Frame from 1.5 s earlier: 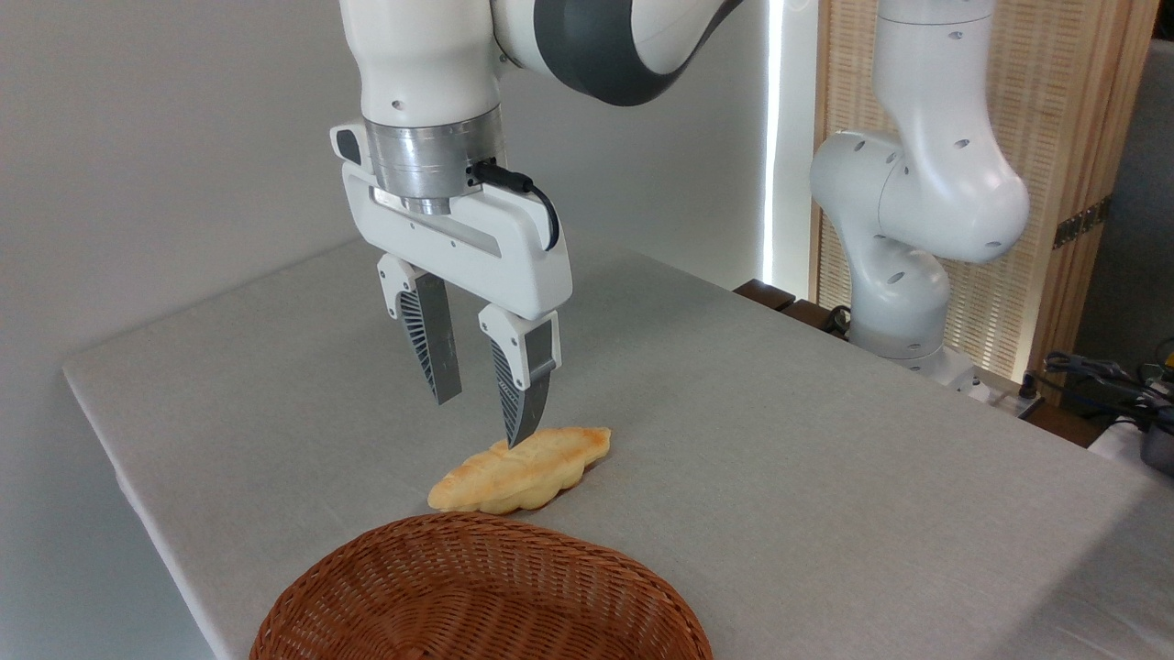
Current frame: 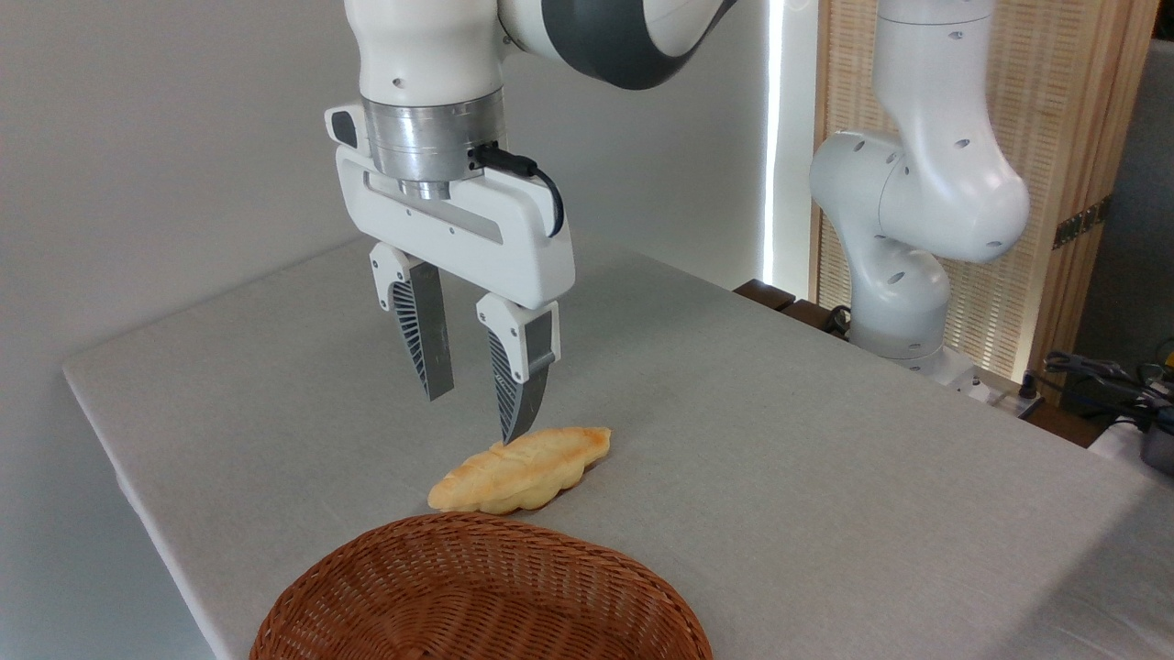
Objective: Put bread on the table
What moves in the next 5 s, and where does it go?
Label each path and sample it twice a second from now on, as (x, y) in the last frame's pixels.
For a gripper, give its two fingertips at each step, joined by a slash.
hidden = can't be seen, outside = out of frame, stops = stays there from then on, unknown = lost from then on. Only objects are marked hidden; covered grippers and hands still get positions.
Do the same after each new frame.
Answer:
round golden bread roll: hidden hidden hidden hidden hidden hidden hidden hidden hidden (472, 613) (528, 504)
white two-finger gripper: (438, 396)/(510, 442) (451, 453)/(539, 498) (449, 543)/(562, 587) (419, 618)/(551, 637) (403, 658)/(546, 658) (419, 658)/(555, 658) (435, 658)/(550, 658) (451, 658)/(529, 658) (456, 658)/(509, 658) (432, 614)/(491, 621) (495, 500)/(543, 524)

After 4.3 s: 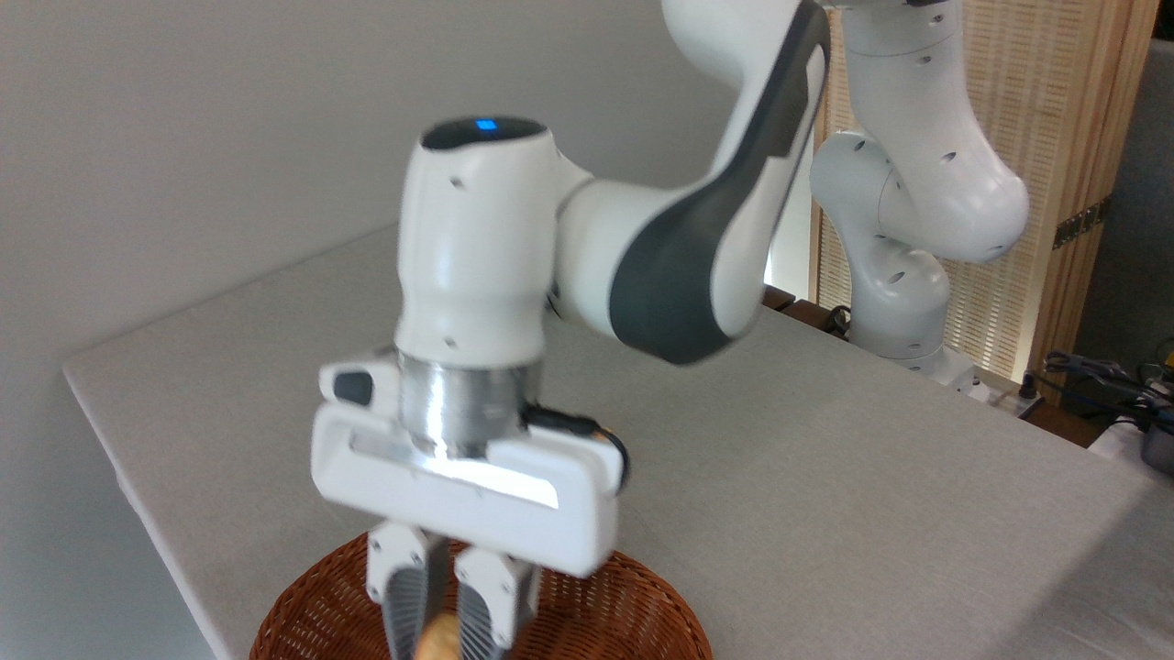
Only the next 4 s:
round golden bread roll: (449, 656) (505, 547) (561, 438) (609, 451) (660, 457) (725, 424) stops
white two-finger gripper: (407, 658)/(470, 658) (470, 545)/(522, 563) (532, 431)/(574, 466) (576, 446)/(618, 480) (572, 446)/(631, 490) (554, 438)/(618, 486) (525, 422)/(589, 470) (495, 405)/(560, 454) (466, 389)/(530, 438)

